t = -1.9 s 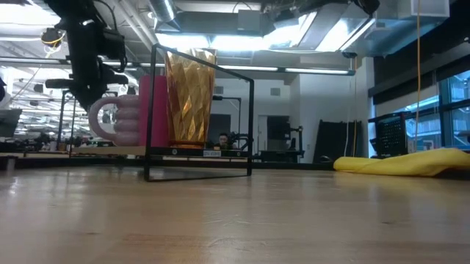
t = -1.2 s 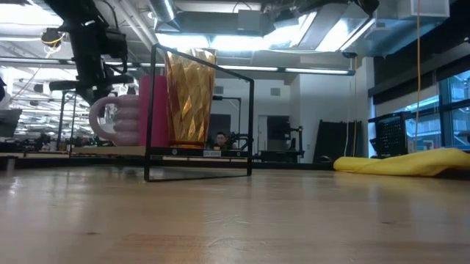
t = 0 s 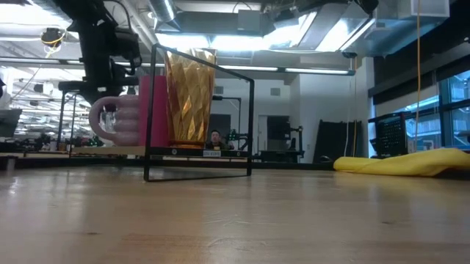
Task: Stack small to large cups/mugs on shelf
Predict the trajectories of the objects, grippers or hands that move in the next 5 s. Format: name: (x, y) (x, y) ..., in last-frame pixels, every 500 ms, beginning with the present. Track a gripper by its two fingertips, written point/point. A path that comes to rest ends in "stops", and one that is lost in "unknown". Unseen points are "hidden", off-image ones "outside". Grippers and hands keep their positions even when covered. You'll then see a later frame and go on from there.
robot's left gripper: (105, 119)/(111, 118) (99, 103)/(105, 103) (87, 87)/(92, 86) (100, 84)/(100, 84) (114, 101)/(114, 101) (110, 113)/(110, 113) (110, 115)/(110, 115) (96, 118)/(96, 118) (96, 119)/(96, 119) (103, 116)/(103, 116) (97, 117)/(97, 117)
robot's right gripper: outside/(291, 7) outside/(285, 9) outside (233, 11)/(234, 12) (235, 16)/(235, 16) (236, 19)/(236, 19) (237, 24)/(238, 24) (238, 25)/(238, 25) stops

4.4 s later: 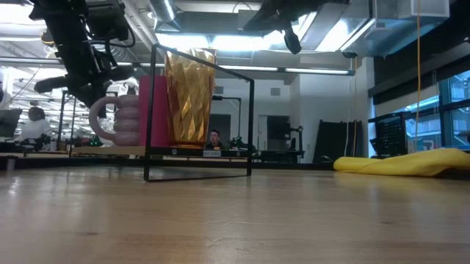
robot's left gripper: (104, 116)/(104, 116) (97, 117)/(97, 117) (97, 116)/(97, 116) (150, 28)/(150, 28) outside outside outside outside (116, 59)/(115, 58) (102, 86)/(101, 85) (101, 87)/(101, 87)
robot's right gripper: (239, 27)/(239, 27) (239, 28)/(240, 28) (239, 28)/(240, 28) outside outside outside outside outside outside outside (391, 10)/(383, 15)

